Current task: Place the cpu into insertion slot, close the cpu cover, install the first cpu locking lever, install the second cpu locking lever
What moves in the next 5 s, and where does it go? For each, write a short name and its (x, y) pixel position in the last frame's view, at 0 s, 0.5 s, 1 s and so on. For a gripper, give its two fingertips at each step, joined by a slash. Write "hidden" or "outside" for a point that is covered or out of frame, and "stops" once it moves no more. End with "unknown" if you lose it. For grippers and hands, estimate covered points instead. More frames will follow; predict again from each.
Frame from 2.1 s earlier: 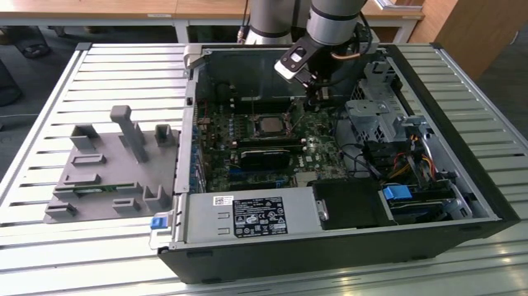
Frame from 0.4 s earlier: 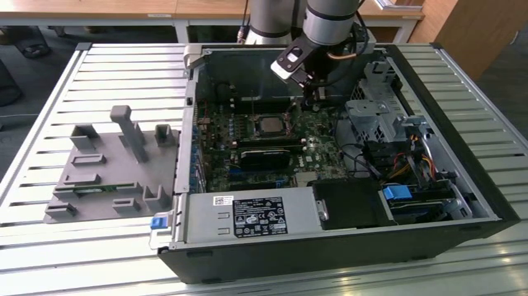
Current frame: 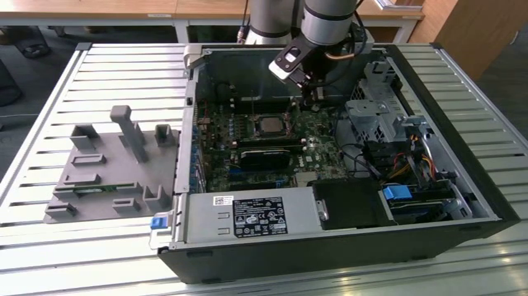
metal cpu cover: (294, 114) (292, 114) (290, 113) (289, 113) (283, 117) (277, 121) (271, 124) stops
gripper: (308, 121)/(308, 121) (307, 121)/(307, 121) (305, 121)/(305, 121) (304, 122)/(304, 121) (302, 122)/(302, 122) (301, 122)/(301, 122) (300, 122)/(299, 122) stops

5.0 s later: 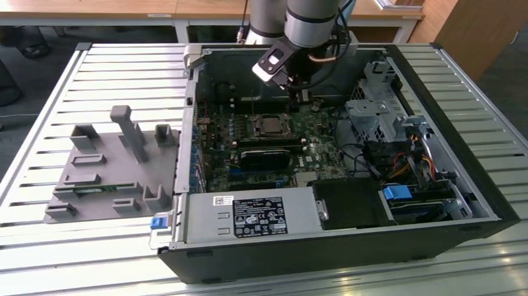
cpu locking lever: (288, 108) (287, 108) (284, 107) (281, 107) (279, 109) (276, 110) (275, 112) (274, 114) (272, 115) stops
gripper: (296, 123)/(296, 123) (295, 124)/(295, 124) (293, 126)/(293, 125) (286, 127)/(286, 127) (283, 128)/(283, 128) (276, 130)/(276, 130) (271, 132)/(271, 132) (267, 134)/(267, 134) stops

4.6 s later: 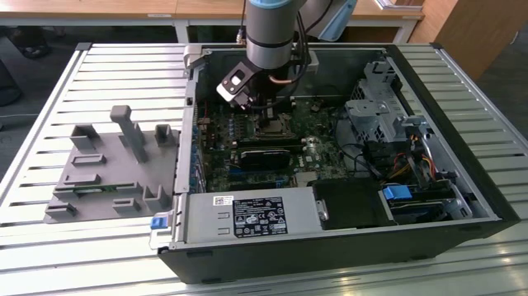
gripper: (267, 137)/(267, 137) (267, 138)/(267, 138) (267, 139)/(267, 138) (268, 138)/(268, 137) (269, 134)/(268, 134) (270, 133)/(270, 133) (273, 133)/(273, 133) stops

